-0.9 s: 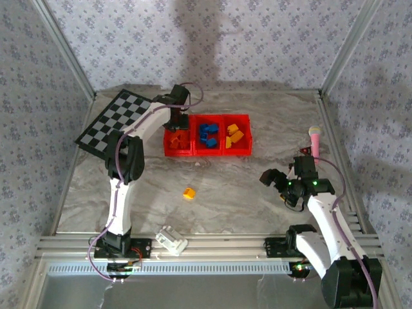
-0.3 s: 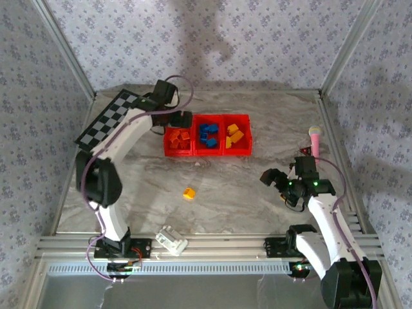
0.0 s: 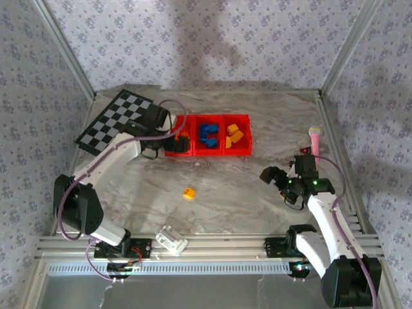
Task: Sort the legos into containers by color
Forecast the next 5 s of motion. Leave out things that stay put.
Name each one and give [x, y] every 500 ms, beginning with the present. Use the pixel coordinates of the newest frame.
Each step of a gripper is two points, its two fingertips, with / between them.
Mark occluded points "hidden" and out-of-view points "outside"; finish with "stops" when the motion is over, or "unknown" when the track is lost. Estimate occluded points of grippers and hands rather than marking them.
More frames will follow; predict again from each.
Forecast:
yellow lego brick: [189, 193] [189, 193] [189, 193] [189, 193] [189, 193] [187, 192] hidden hidden hidden [241, 138] [241, 143]
robot's left gripper: [162, 143]/[184, 146] [170, 186]/[192, 190] [175, 189]/[193, 193] [180, 189]/[195, 195] [181, 191]/[194, 197] [183, 192]/[190, 195] [189, 182]/[197, 185] [223, 137]/[231, 139] [227, 133]/[235, 136] [227, 124]/[241, 128] [209, 104]/[229, 111]
robot's right gripper: [263, 178]/[279, 192] [258, 178]/[275, 192] [257, 178]/[273, 191] [258, 179]/[274, 193] [258, 180]/[275, 193] [258, 180]/[275, 194] [258, 180]/[275, 194] [259, 183]/[276, 196] [264, 188]/[282, 202] [264, 189]/[282, 203] [264, 183]/[282, 197]

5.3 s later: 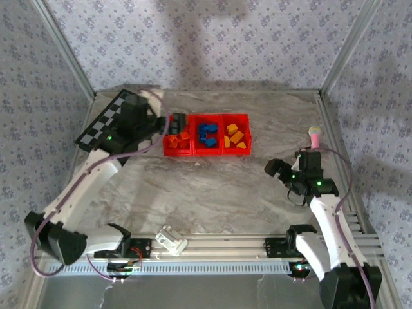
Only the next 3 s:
robot's left gripper: [159, 112]/[183, 116] [115, 144]/[139, 141] [109, 157]/[133, 151] [109, 156]/[133, 151] [107, 161]/[129, 154] [110, 153]/[132, 148] [112, 152]/[134, 148]
robot's right gripper: [269, 168]/[287, 180] [282, 143]/[303, 150] [276, 157]/[299, 159] [274, 149]/[296, 149] [276, 145]/[298, 147] stops

